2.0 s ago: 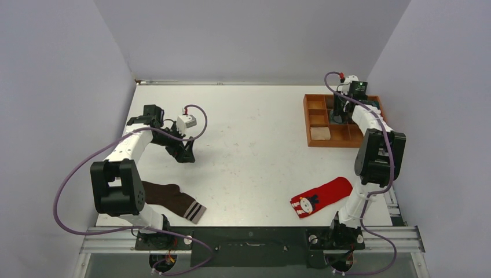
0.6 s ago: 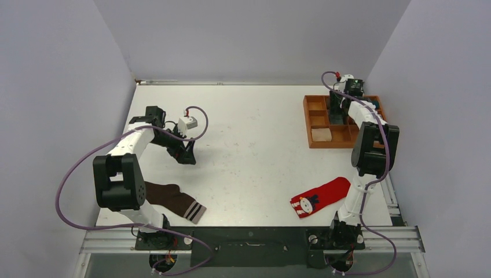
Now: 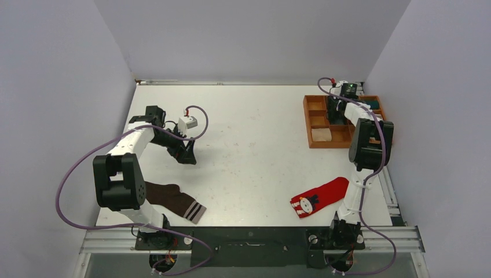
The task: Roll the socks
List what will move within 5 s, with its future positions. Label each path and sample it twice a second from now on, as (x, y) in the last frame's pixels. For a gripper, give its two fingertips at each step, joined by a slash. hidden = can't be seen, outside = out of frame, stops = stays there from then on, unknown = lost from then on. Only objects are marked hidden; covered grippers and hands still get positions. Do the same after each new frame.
red patterned sock: (321, 197) (321, 197) (321, 197) (321, 197) (304, 192) (258, 178) (226, 169) (226, 169) (226, 169) (231, 166) (234, 166)
robot's left gripper: (187, 152)/(196, 162) (187, 152)/(196, 163) (187, 154)/(196, 164) (185, 150)/(194, 163) (187, 155)/(195, 168) (186, 154)/(195, 167) (186, 155)/(193, 171) (188, 154)/(194, 170) (188, 155)/(194, 171) (206, 172)/(205, 192) (220, 174)/(217, 192)
robot's right gripper: (330, 117)/(340, 116) (330, 116)/(340, 115) (332, 103)/(347, 102) (322, 138)/(330, 139) (302, 197)/(304, 198) (243, 193)/(245, 193) (218, 187)/(225, 174) (228, 205)/(227, 189) (227, 195)/(227, 192) (232, 189)/(233, 188) (227, 187)/(228, 187)

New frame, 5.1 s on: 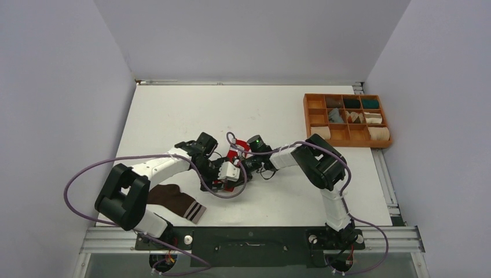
red patterned sock: (234, 166) (230, 163) (224, 162) (221, 161) (222, 161) (226, 164) (231, 168) (230, 167) (228, 164) stops
robot's left gripper: (220, 176)/(218, 191) (221, 183)/(221, 184) (218, 182)/(218, 183) (219, 183)/(220, 184) (220, 183)/(220, 183) (211, 155)/(213, 164) (219, 175)/(216, 189) (219, 182)/(218, 184) stops
robot's right gripper: (227, 187)/(228, 187) (228, 182)/(230, 182) (242, 182)/(248, 180) (229, 195)/(230, 178) (223, 182)/(223, 179) (225, 190)/(225, 188) (221, 188)/(222, 188) (223, 185)/(224, 185) (240, 175)/(244, 172) (228, 189)/(231, 173) (227, 182)/(228, 179)

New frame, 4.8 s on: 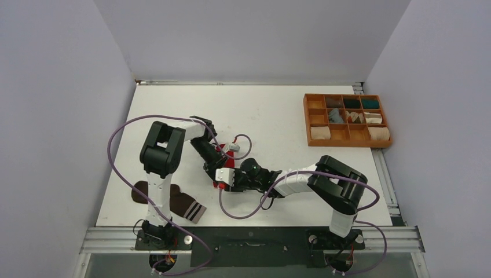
robot's left gripper: (220, 184)/(220, 185) (213, 162)/(215, 170) (223, 170)/(221, 185) (221, 174)/(221, 176) (220, 174)/(221, 175) (220, 176)/(221, 176) (217, 171)/(218, 176) (213, 167)/(212, 179) (220, 170)/(219, 177) (220, 173)/(219, 175) (224, 176)/(224, 178)
robot's right gripper: (227, 183)/(227, 175) (231, 182)/(232, 179) (227, 180)/(228, 178) (228, 179)/(230, 176) (240, 180)/(245, 171) (226, 177)/(227, 161) (227, 177)/(227, 173) (222, 179)/(224, 177) (222, 177)/(224, 176) (237, 163)/(242, 161) (235, 156)/(239, 155)

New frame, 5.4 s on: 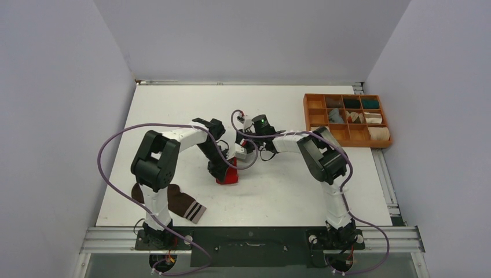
robot's left gripper: (224, 181)/(224, 182) (220, 180)/(220, 181) (220, 180)/(221, 181) (220, 180)/(221, 181) (216, 166)/(217, 171) (220, 165)/(220, 179) (221, 168)/(220, 175) (225, 174)/(225, 176) (221, 177)/(221, 178) (221, 178)/(221, 179) (218, 171)/(219, 176)
robot's right gripper: (231, 153)/(232, 153) (237, 151)/(243, 148) (239, 189)/(244, 171) (223, 182)/(223, 169) (225, 179)/(225, 175) (225, 175)/(226, 173) (226, 175)/(227, 173) (235, 172)/(240, 168) (243, 179)/(250, 165) (226, 181)/(225, 166) (227, 181)/(228, 176)

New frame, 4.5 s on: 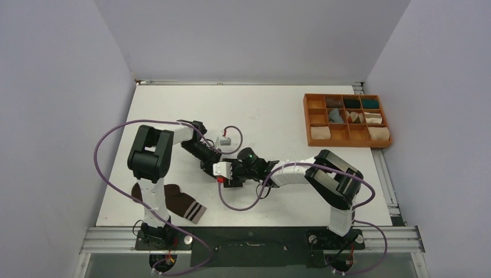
red patterned sock: (228, 169) (229, 171) (230, 172) (231, 173) (230, 173) (230, 173) (226, 180) (225, 180) (272, 157) (318, 134) (337, 126)
robot's left gripper: (221, 178)/(221, 179) (216, 167)/(217, 173) (216, 167)/(215, 182) (227, 168)/(225, 178) (225, 172)/(225, 175) (227, 175)/(227, 177) (225, 183)/(225, 184) (223, 183)/(223, 184) (205, 145)/(210, 153) (195, 136)/(205, 146) (195, 138)/(205, 149)
robot's right gripper: (226, 180)/(226, 168) (228, 181)/(228, 177) (226, 178)/(228, 176) (227, 177)/(228, 176) (238, 167)/(243, 163) (249, 179)/(258, 165) (230, 189)/(230, 167) (225, 184)/(226, 178) (245, 162)/(247, 158) (310, 113)/(315, 112) (339, 136)/(344, 136)

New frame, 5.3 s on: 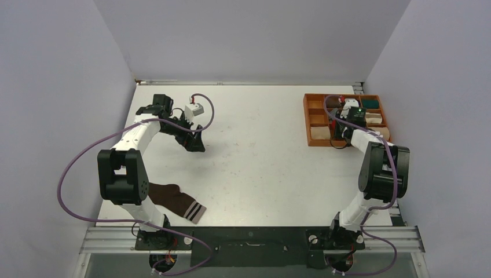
brown sock with striped cuff: (169, 199) (169, 199) (169, 199) (169, 199) (169, 199) (169, 199) (169, 199) (169, 199) (169, 197) (175, 193) (228, 169)
robot's left gripper: (195, 139)/(205, 150) (195, 139)/(205, 150) (195, 140)/(205, 151) (195, 142)/(205, 153) (196, 144)/(206, 154) (197, 145)/(206, 155) (173, 146)/(184, 159) (132, 180)/(143, 185) (132, 193)/(143, 196) (145, 190)/(148, 191) (218, 141)/(220, 145)
robot's right gripper: (336, 134)/(341, 134) (334, 136)/(339, 136) (335, 132)/(347, 133) (334, 127)/(345, 127) (331, 131)/(340, 130) (332, 125)/(346, 124) (271, 130)/(282, 119) (205, 217)/(196, 201) (204, 216)/(196, 207) (206, 211)/(205, 208) (230, 205)/(230, 202)

